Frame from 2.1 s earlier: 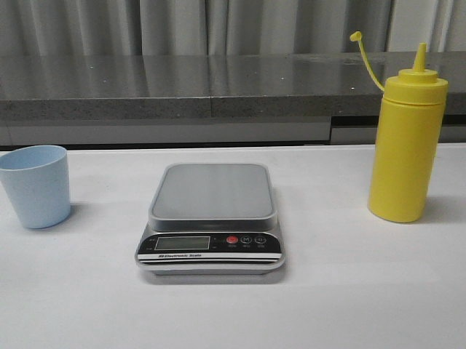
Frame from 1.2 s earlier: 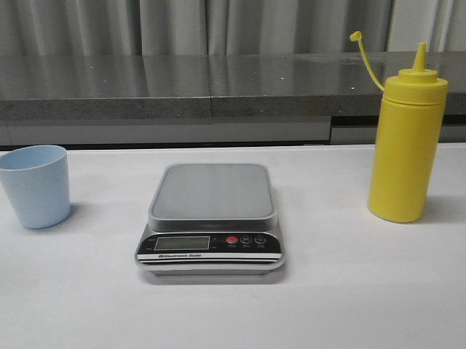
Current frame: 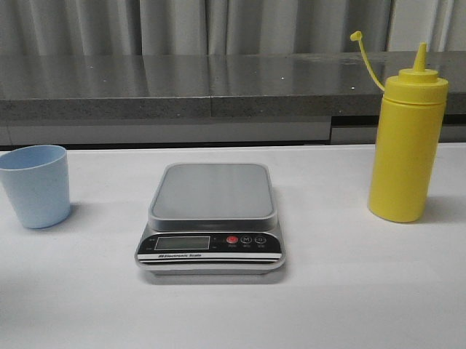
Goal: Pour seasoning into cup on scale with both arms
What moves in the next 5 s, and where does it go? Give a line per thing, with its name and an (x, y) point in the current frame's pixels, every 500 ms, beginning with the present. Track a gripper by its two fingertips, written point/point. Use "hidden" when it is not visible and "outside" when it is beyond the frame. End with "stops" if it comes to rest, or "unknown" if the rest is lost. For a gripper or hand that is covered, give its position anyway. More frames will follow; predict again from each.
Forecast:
light blue cup: (36, 186) (36, 186) (36, 186) (36, 186) (35, 186) (40, 168) (84, 91) (184, 86) (195, 115) (207, 145) (209, 151)
robot's left gripper: outside outside outside/(4, 156) outside/(17, 185) outside/(11, 189) (1, 184)/(6, 183) (57, 88)/(62, 88) (166, 79)/(170, 79) (192, 126)/(196, 126) (182, 136)/(205, 139) (178, 89)/(205, 91)

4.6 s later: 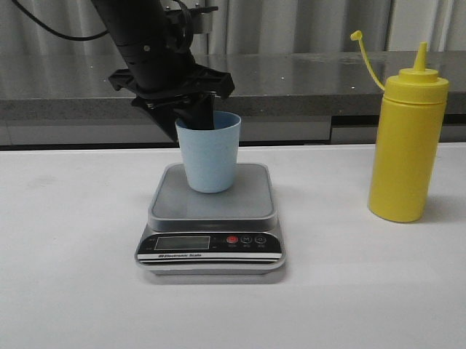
robot's left gripper: (181, 135)/(206, 138) (177, 68)/(201, 69) outside outside outside stops
robot's right gripper: outside outside outside outside outside outside outside outside outside outside (431, 141)/outside

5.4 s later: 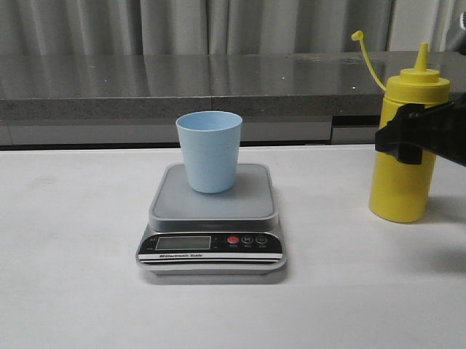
yellow squeeze bottle: (407, 143) (404, 132) (400, 121) (392, 98) (372, 58) (335, 47) (315, 46) (285, 20) (286, 41) (326, 29) (380, 33)
robot's right gripper: (397, 147)/(452, 149) (386, 153)/(436, 154) (392, 152)/(435, 154) (390, 117)/(431, 110) (366, 49)/(405, 30) (322, 66)/(345, 31) (328, 64)/(331, 20) (298, 37)/outside (301, 53)/(284, 11) (325, 47)/(337, 3) (363, 44)/(404, 28)

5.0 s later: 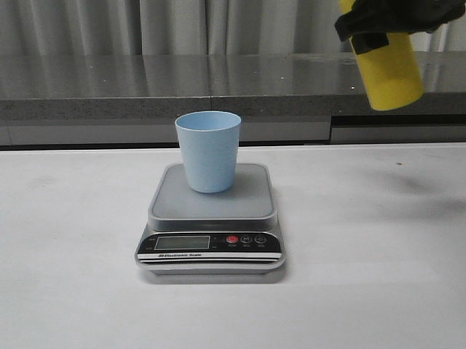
yellow squeeze bottle: (380, 33) (386, 49) (391, 66) (389, 87) (382, 110) (380, 132) (380, 135) (375, 135) (381, 135) (377, 135) (382, 135)
robot's right gripper: (363, 44)/(404, 28) (391, 86)/(430, 81) (378, 84)/(416, 81) (374, 99)/(410, 95) (365, 126)/(401, 127) (360, 135)/(405, 137) (376, 151)/(425, 155) (435, 137)/outside outside outside outside

